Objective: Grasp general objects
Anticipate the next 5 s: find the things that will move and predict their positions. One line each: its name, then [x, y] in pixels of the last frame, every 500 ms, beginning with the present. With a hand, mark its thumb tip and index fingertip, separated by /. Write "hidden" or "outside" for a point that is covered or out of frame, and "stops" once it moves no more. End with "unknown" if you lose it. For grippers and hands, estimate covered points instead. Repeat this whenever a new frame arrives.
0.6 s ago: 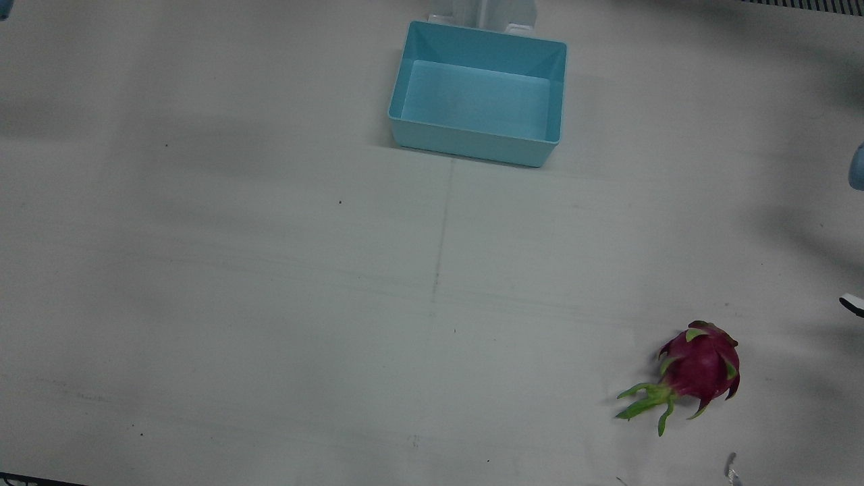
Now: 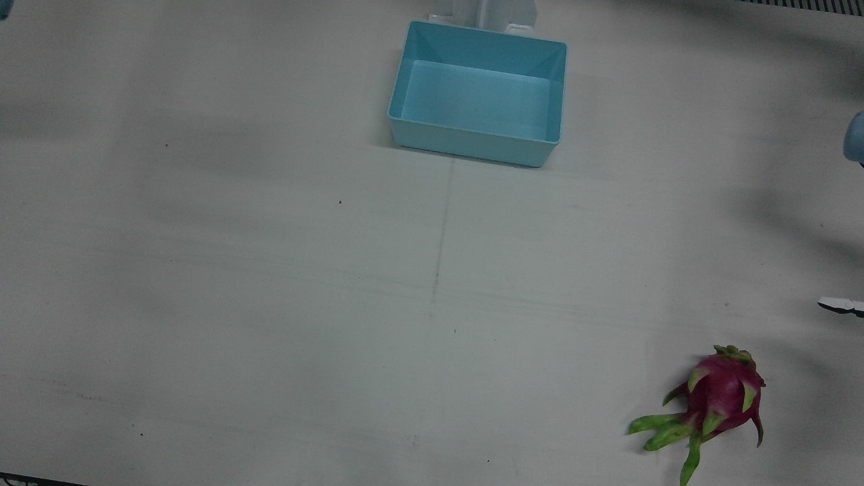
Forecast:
dragon fruit: [713, 400] [709, 392] [707, 387] [705, 385] [701, 381] [701, 381] [703, 383] [693, 372] [670, 347] [647, 323] [603, 268]
robot hand: [818, 300]/[863, 418] [781, 302]/[801, 423] [749, 302]/[750, 423] [728, 298]/[719, 419] [707, 298]/[702, 423] [699, 306]/[697, 429] [701, 319]/[703, 435] [690, 314]/[690, 421] [668, 293]/[658, 390] [645, 271]/[626, 359] [612, 223]/[576, 298]

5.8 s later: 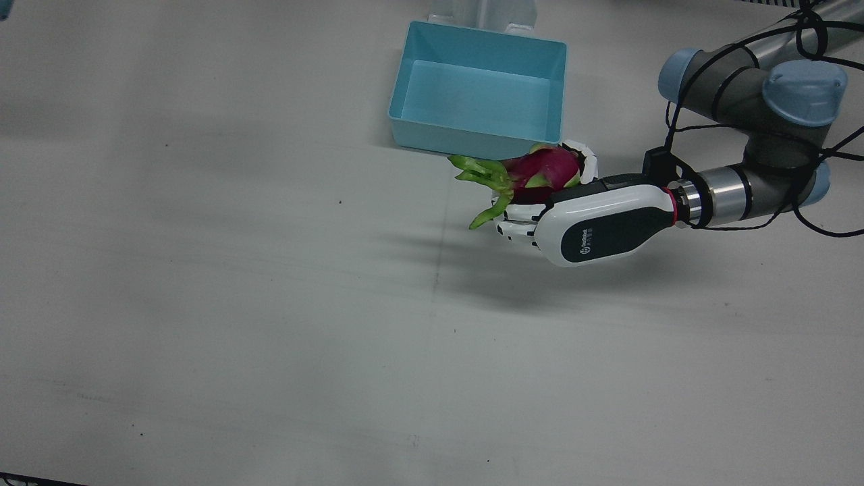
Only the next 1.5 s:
dragon fruit: [532, 178] [480, 114] [464, 78] [473, 43]
robot hand: [559, 144]/[494, 200] [517, 92]/[439, 134] [504, 60]/[426, 95] [514, 28]/[435, 61]

